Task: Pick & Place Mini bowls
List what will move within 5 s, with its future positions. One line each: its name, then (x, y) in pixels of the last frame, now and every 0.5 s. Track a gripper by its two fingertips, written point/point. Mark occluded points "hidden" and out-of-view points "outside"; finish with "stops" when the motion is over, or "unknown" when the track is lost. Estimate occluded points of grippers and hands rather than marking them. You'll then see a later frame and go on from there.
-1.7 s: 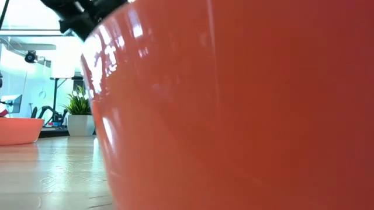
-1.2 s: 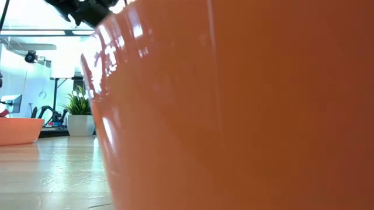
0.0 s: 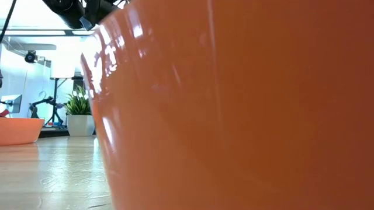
black robot gripper: (196, 88)/(198, 85) (197, 84)/(200, 82) (199, 81)/(201, 79) (201, 79)/(203, 76) (202, 77)/(204, 75) (202, 77)/(204, 75) (202, 76)/(204, 74) (202, 72)/(204, 70) (202, 70)/(204, 68) stops

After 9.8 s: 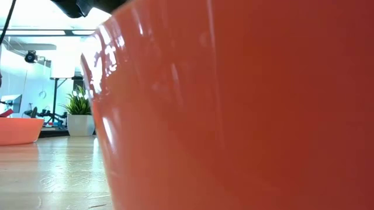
black robot gripper: (202, 69)/(204, 67) (202, 69)/(204, 67) (202, 69)/(204, 67) (202, 64)/(204, 62) (204, 65)/(206, 63) (206, 66)/(208, 64) (208, 69)/(211, 67) (210, 74)/(212, 72) (208, 79)/(211, 77) stops

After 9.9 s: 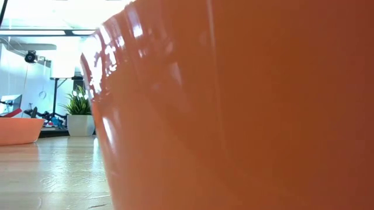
black robot gripper: (210, 82)/(213, 79) (208, 82)/(211, 79) (206, 82)/(208, 79) (203, 82)/(205, 79) (202, 82)/(204, 79) (202, 82)/(204, 79) (202, 82)/(204, 79) (198, 81)/(201, 78) (192, 79)/(195, 77) (177, 74)/(180, 72) (149, 73)/(152, 71)

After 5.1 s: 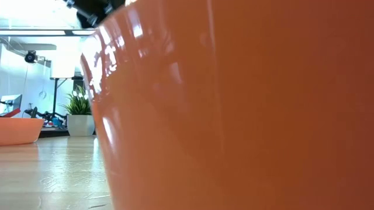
small orange bowl: (13, 131) (13, 131) (13, 131) (13, 131) (13, 131) (13, 131) (13, 131) (23, 125) (39, 116) hidden hidden
black robot gripper: (143, 73)/(146, 71) (110, 86)/(113, 84) (84, 92)/(87, 89) (69, 96)/(73, 93) (53, 102)/(59, 99) (37, 107)/(45, 105) (32, 119)/(37, 117) (41, 122)/(44, 119) (55, 117)/(57, 113) (113, 102)/(115, 99) (176, 87)/(178, 84)

